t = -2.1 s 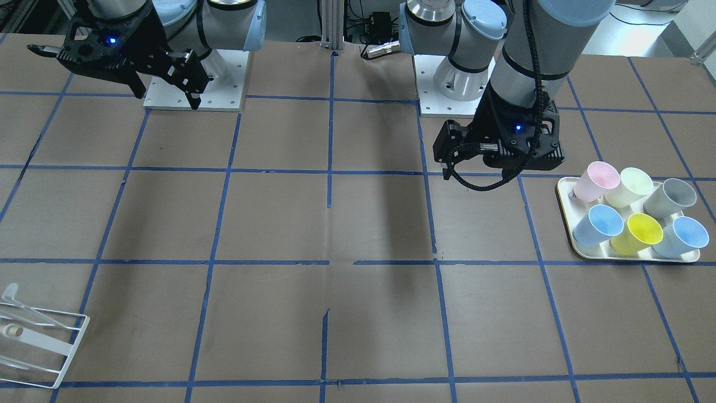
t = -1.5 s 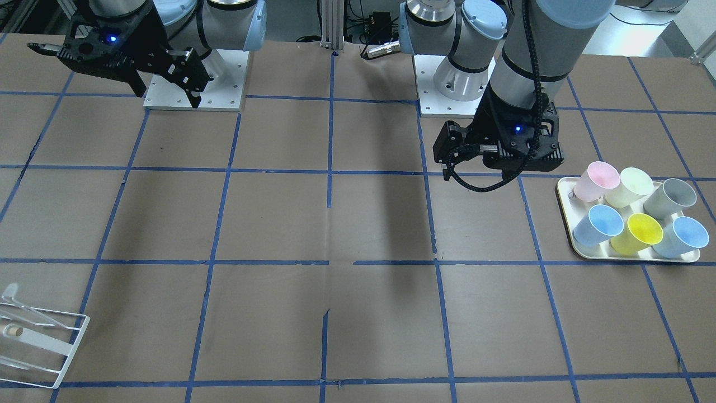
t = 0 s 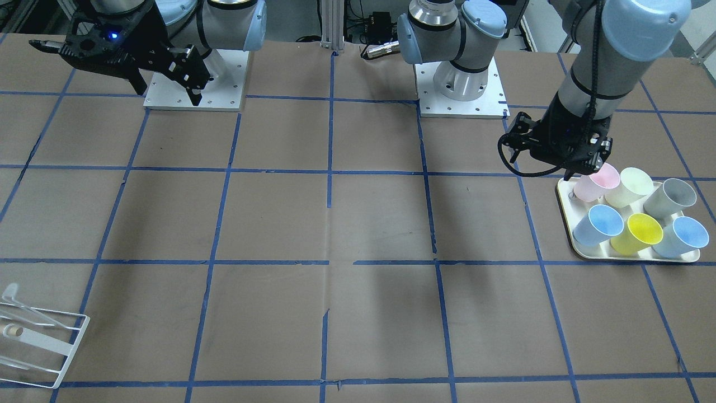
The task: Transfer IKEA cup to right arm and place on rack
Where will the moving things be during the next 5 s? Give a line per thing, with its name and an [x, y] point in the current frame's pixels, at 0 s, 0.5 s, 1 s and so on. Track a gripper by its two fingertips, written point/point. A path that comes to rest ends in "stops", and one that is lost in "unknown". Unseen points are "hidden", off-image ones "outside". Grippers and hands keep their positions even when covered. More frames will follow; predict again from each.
pale pink cup: [596, 181] [596, 181] [596, 181] [596, 181] [596, 181] [595, 182] [594, 182] [590, 176] [581, 164] [518, 142] [447, 118]
robot's left gripper: [562, 176]/[513, 161] [595, 189]/[555, 165] [620, 192]/[587, 163] [630, 205]/[603, 173] [627, 209]/[603, 177] [621, 212]/[601, 180] [613, 209]/[599, 186] [604, 197]/[603, 196] [596, 178]/[595, 177] [549, 150]/[549, 149] [461, 131]/[460, 130]
robot's right gripper: [196, 102]/[146, 93] [197, 103]/[147, 93] [196, 103]/[147, 93] [196, 102]/[147, 93] [196, 103]/[147, 93] [201, 102]/[152, 94] [206, 102]/[157, 95] [219, 104]/[173, 100] [252, 102]/[211, 110] [271, 78]/[245, 106] [282, 60]/[275, 104]

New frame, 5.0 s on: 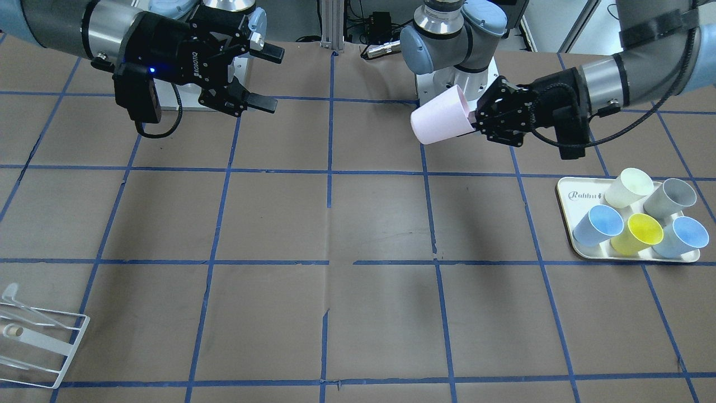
pale pink cup: [442, 116] [405, 112] [368, 108] [349, 105] [338, 102] [334, 98] [330, 94] [328, 90] [324, 90] [302, 99] [280, 108]
robot's left gripper: [455, 130]/[455, 129] [399, 127]/[399, 126] [368, 123]/[368, 122] [346, 119]/[347, 118] [341, 118]/[341, 117] [332, 114]/[332, 113] [330, 111]/[330, 109] [330, 110]/[329, 104] [339, 123]/[340, 79] [376, 111]/[365, 71] [429, 112]/[398, 87]
robot's right gripper: [282, 59]/[277, 104] [285, 70]/[287, 113] [285, 91]/[291, 127] [293, 88]/[300, 123] [298, 84]/[307, 117] [300, 77]/[311, 111] [307, 81]/[315, 109] [309, 82]/[316, 107] [306, 84]/[313, 107] [294, 85]/[304, 107] [256, 103]/[270, 125]

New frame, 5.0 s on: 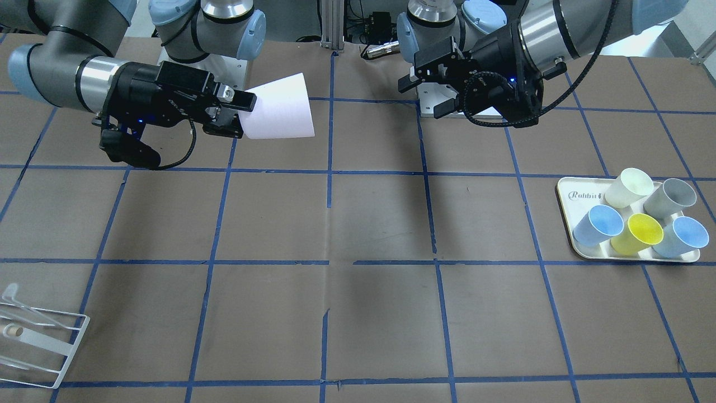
pale pink cup: [279, 109] [215, 138] [151, 168] [87, 198] [49, 230] [20, 248] [18, 260] [17, 271] [16, 281] [17, 289] [21, 293]
robot's left gripper: [432, 113]/[400, 89] [458, 122]/[413, 111] [488, 144]/[437, 141] [500, 151]/[448, 150] [509, 153]/[456, 154] stops
robot's right gripper: [253, 106]/[267, 127] [220, 153]/[220, 168] [163, 185]/[142, 190] [100, 193]/[62, 195] [63, 223]/[19, 226] [32, 241]/outside [24, 253]/outside [19, 267]/outside [22, 275]/outside [24, 282]/outside [30, 284]/outside

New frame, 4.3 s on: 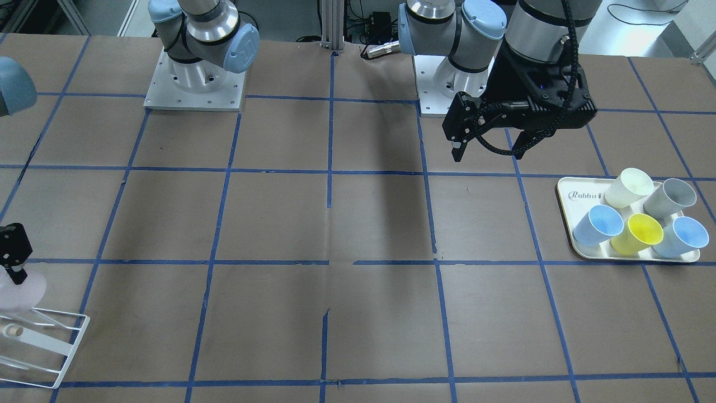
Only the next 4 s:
pale pink cup: [16, 288] [20, 291] [24, 295] [29, 299] stops
robot's right gripper: [22, 280]/outside [28, 284]/outside [36, 282]/outside [26, 262]/outside [38, 181]/outside [90, 125]/[38, 121] [138, 99]/[88, 94] [167, 78]/[117, 72] [200, 91]/[149, 85]

